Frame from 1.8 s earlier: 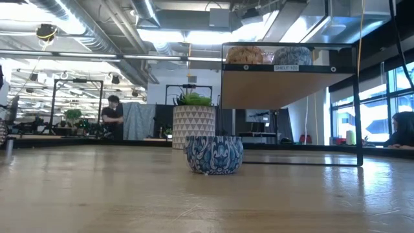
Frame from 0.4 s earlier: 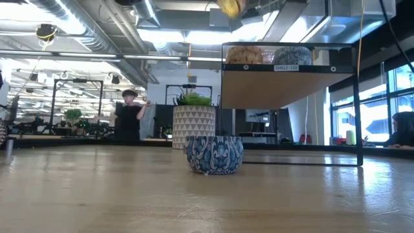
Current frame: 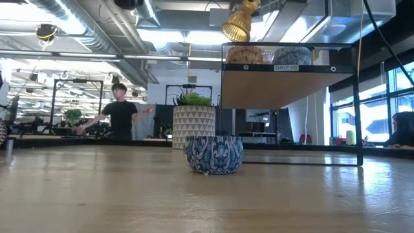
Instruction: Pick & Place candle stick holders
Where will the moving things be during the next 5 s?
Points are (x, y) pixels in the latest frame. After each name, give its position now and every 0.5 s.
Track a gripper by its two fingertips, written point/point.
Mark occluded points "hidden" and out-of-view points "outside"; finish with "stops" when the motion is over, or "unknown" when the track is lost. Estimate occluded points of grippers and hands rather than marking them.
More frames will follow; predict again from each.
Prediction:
amber glass candlestick holder: (240, 20) (239, 34) (237, 53) hidden hidden hidden hidden hidden hidden hidden hidden
robot's left gripper: outside outside outside outside outside outside outside outside (184, 8)/outside (187, 37)/(189, 30) (195, 54)/(195, 54)
robot's right gripper: (250, 2)/(251, 3) (242, 23)/(242, 24) (239, 43)/(239, 43) (246, 59)/(246, 58) (244, 56)/(244, 55) (243, 55)/(242, 55) (241, 53)/(240, 52) (228, 10)/(229, 10) outside outside (320, 37)/(320, 37)

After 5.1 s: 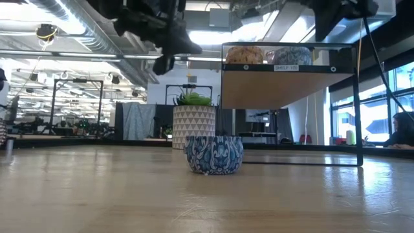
robot's left gripper: (201, 51)/(201, 51) (216, 76)/(216, 76) (221, 73)/(221, 73) (221, 73)/(221, 73) (221, 74)/(221, 74) (227, 81)/(227, 81) (230, 81)/(230, 81) (228, 78)/(228, 78) (212, 61)/(212, 61) (197, 32)/(197, 32) (178, 5)/(178, 4)
robot's right gripper: (318, 43)/(318, 43) (299, 57)/(299, 57) (290, 64)/(290, 64) (276, 72)/(276, 72) (286, 76)/(286, 76) (286, 76)/(286, 76) (286, 75)/(286, 75) (280, 74)/(280, 74) (282, 74)/(282, 74) (284, 44)/(284, 44) outside

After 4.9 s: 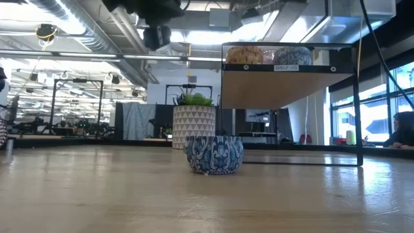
robot's left gripper: (181, 12)/(181, 12) outside (141, 45)/(141, 45) (102, 40)/(102, 40) outside outside (5, 88)/(5, 88) outside outside outside outside
robot's right gripper: (283, 1)/(283, 1) outside outside outside outside outside outside outside outside outside outside

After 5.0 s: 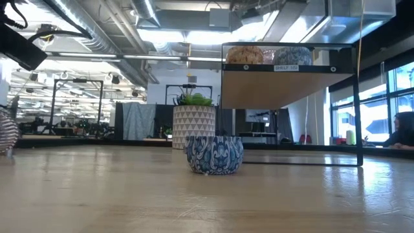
pink ribbed glass candlestick holder: (5, 133) (0, 133) (0, 133) (0, 133) (1, 132) (1, 132) (3, 132) (5, 132) (12, 133) (18, 134) (12, 133)

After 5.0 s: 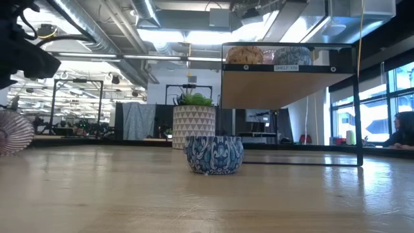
pink ribbed glass candlestick holder: (12, 133) (18, 134) (24, 135) (27, 135) (27, 135) (27, 135) (27, 135) (34, 135) (30, 135) (27, 135) (25, 134)
robot's left gripper: outside (1, 131)/(1, 131) (31, 132)/(31, 132) (44, 97)/(44, 97) (24, 96)/(24, 96) (36, 95)/(37, 95) (15, 105)/(29, 105) (26, 118)/(47, 115) (39, 123)/(60, 118) (15, 118)/(35, 111) (21, 118)/(33, 113)

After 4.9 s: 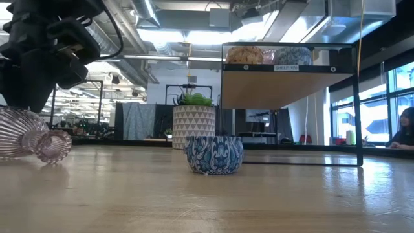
pink ribbed glass candlestick holder: (28, 135) (13, 133) (42, 123) (108, 81) (154, 25) (175, 1) (182, 0) hidden hidden hidden hidden
robot's left gripper: (19, 116)/(33, 111) (32, 133)/(34, 132) (64, 116)/(65, 115) (111, 77)/(113, 76) outside outside outside outside outside outside outside

